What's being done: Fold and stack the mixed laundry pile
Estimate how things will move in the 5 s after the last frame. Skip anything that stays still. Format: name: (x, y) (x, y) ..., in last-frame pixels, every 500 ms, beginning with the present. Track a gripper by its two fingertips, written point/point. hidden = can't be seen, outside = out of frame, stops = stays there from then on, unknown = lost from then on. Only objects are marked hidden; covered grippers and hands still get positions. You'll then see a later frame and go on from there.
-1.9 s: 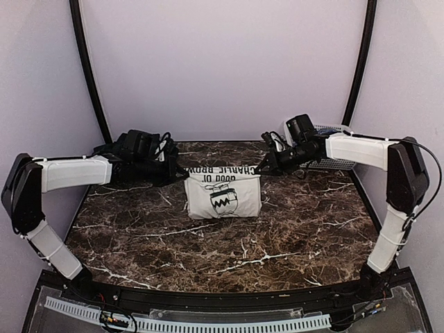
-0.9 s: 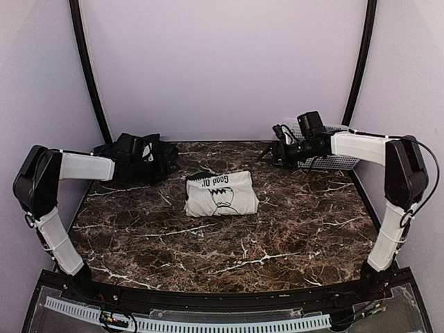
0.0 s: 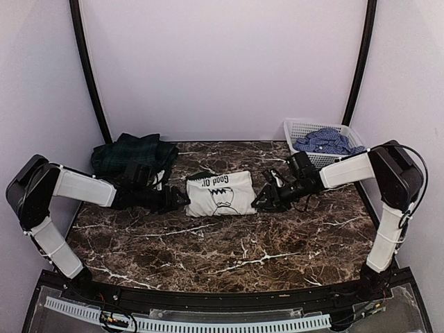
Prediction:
white Charlie Brown T-shirt: (221, 194) (221, 194) (222, 194) (222, 196) (219, 206) (219, 207) (219, 207) (219, 207) (218, 203) (215, 201) (215, 200)
robot's left gripper: (179, 206)/(190, 202) (184, 213)/(192, 211) (191, 209)/(194, 208) (185, 209)/(185, 209) (172, 224)/(181, 223) (174, 183)/(183, 179) (182, 195)/(192, 190) (189, 197)/(192, 196) (187, 185)/(188, 185) (187, 186)/(188, 186) (165, 170)/(182, 165)
robot's right gripper: (252, 206)/(260, 210) (249, 209)/(255, 211) (251, 208)/(251, 208) (256, 208)/(257, 208) (254, 225)/(262, 226) (252, 176)/(261, 178) (245, 183)/(255, 185) (246, 182)/(249, 182) (247, 175)/(248, 175) (246, 175)/(246, 175) (247, 161)/(261, 164)

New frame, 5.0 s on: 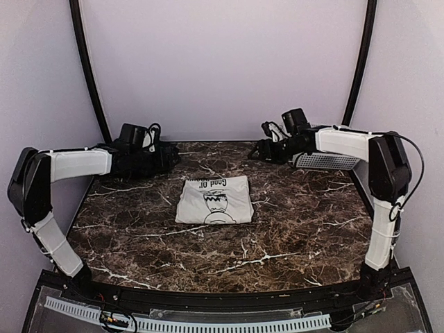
white Charlie Brown T-shirt: (215, 200) (215, 200) (215, 200) (215, 200) (215, 200) (215, 200) (215, 200) (216, 200) (219, 202) (229, 201) (268, 195)
robot's left gripper: (164, 166)/(181, 160) (198, 193)/(211, 185) (191, 199)/(206, 192) (204, 183)/(220, 194) (239, 207)/(245, 226) (244, 218)/(244, 224) (247, 216)/(247, 217) (250, 209)/(251, 210) (251, 209)/(251, 210) (245, 199)/(251, 214) (210, 165)/(232, 183)
robot's right gripper: (248, 157)/(261, 161) (218, 181)/(228, 186) (226, 197)/(235, 203) (251, 180)/(261, 186) (260, 202)/(270, 210) (259, 200)/(268, 211) (252, 199)/(261, 213) (243, 199)/(251, 215) (238, 197)/(243, 210) (244, 200)/(245, 201) (280, 181)/(281, 181)

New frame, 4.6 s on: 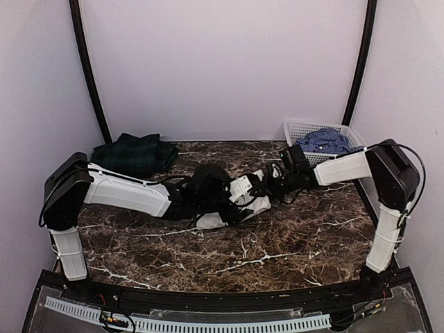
white Charlie Brown T-shirt: (232, 201) (281, 192) (310, 186) (251, 196) (236, 202) (236, 202) (236, 206) (230, 207) stops
robot's left gripper: (238, 187)/(251, 211) (207, 167)/(229, 183) (196, 167)/(219, 181) (163, 163)/(188, 167) (137, 163)/(163, 157) (188, 192)/(211, 189) (197, 209)/(217, 203) (174, 191)/(193, 181) (147, 194)/(166, 180) (151, 203)/(169, 189) (158, 208)/(174, 192)
robot's right gripper: (251, 194)/(252, 195) (293, 170)/(295, 170) (308, 174)/(309, 173) (224, 204)/(227, 203) (196, 201)/(214, 196) (254, 172)/(268, 173) (257, 205)/(269, 206) (253, 195)/(267, 194) (196, 211)/(207, 203) (191, 230)/(199, 223) (196, 227)/(196, 226)

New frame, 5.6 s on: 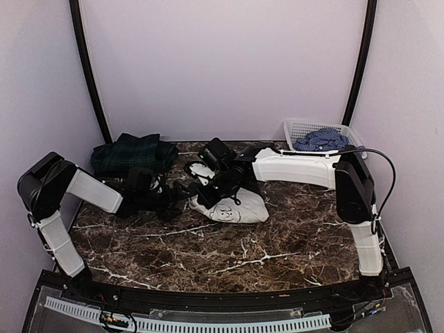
white Charlie Brown T-shirt: (232, 202) (231, 202) (228, 202) (218, 186) (195, 163) (172, 141) (165, 138) (151, 135) (144, 137) (141, 144) (139, 145)
robot's left gripper: (182, 212)/(194, 194) (194, 210)/(204, 191) (197, 204)/(198, 202) (197, 173)/(198, 172) (179, 140)/(180, 140) (165, 121)/(166, 121) (155, 118)/(156, 119) (139, 114)/(140, 114) (126, 122)/(127, 122) (119, 137)/(121, 137) (99, 131)/(114, 132)
robot's right gripper: (199, 203)/(199, 203) (196, 203)/(196, 203) (190, 205)/(196, 201) (213, 177)/(228, 171) (229, 187)/(244, 182) (229, 186)/(244, 181) (227, 183)/(242, 178) (225, 182)/(240, 177) (222, 183)/(237, 177) (221, 184)/(236, 179) (223, 179)/(243, 173)

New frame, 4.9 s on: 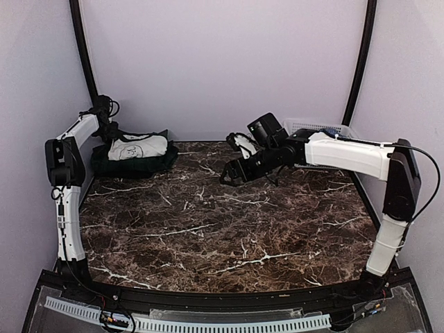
blue checked button-up shirt: (326, 142) (326, 142) (326, 142) (326, 142) (326, 142) (326, 142) (327, 130) (336, 103) (347, 86) (324, 88) (262, 105)
robot's left gripper: (101, 132)/(114, 134) (93, 108)/(116, 107) (149, 118)/(173, 119) (189, 163)/(213, 168) (192, 165)/(215, 169) (189, 167)/(213, 171) (187, 165)/(211, 169) (182, 155)/(206, 157) (178, 150)/(201, 150) (171, 150)/(195, 150) (141, 139)/(167, 133)
robot's right gripper: (221, 181)/(240, 175) (267, 142)/(288, 144) (297, 143)/(318, 145) (323, 123)/(343, 129) (323, 136)/(342, 140) (326, 143)/(338, 146) (331, 126)/(331, 126) (348, 45)/(348, 46) outside outside outside

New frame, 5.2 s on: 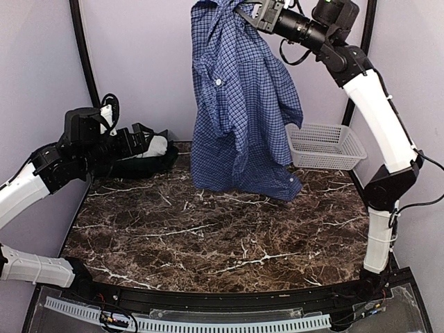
blue checked button-up shirt: (241, 111) (216, 157) (223, 200) (223, 200) (223, 201) (227, 199) (228, 198) (221, 196) (211, 196) (197, 207) (189, 215)
robot's left gripper: (128, 141)/(153, 132) (127, 144)/(152, 136) (137, 159)/(162, 155) (164, 203)/(189, 205) (168, 202)/(191, 201) (167, 193)/(167, 193) (175, 207)/(193, 207) (196, 221)/(197, 221) (183, 154)/(183, 154) (178, 168)/(178, 168) (136, 208)/(150, 205)
robot's right gripper: (231, 2)/(232, 2) (226, 68)/(227, 68) (276, 152)/(299, 151) (271, 173)/(289, 171) (215, 167)/(234, 160) (261, 194)/(280, 188) (282, 185)/(301, 180) (258, 202)/(274, 193) (260, 190)/(276, 179) (229, 190)/(245, 180) (236, 216)/(253, 208)

